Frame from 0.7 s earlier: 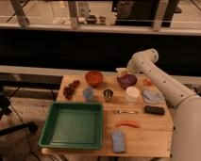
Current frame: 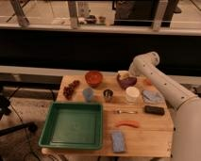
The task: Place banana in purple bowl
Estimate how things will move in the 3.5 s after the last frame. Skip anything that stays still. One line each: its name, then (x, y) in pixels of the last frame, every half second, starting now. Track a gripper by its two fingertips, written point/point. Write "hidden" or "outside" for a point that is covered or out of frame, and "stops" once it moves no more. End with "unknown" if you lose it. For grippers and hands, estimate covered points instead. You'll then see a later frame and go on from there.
yellow banana: (124, 75) (124, 76) (125, 77) (125, 78) (125, 79) (125, 80) (127, 83) (128, 83)
robot's right gripper: (130, 73)/(130, 72) (130, 75)/(130, 73) (131, 76)/(131, 74) (131, 78)/(131, 74) (130, 83)/(130, 69) (129, 85)/(129, 67) (127, 84)/(127, 67) (126, 84)/(126, 66)

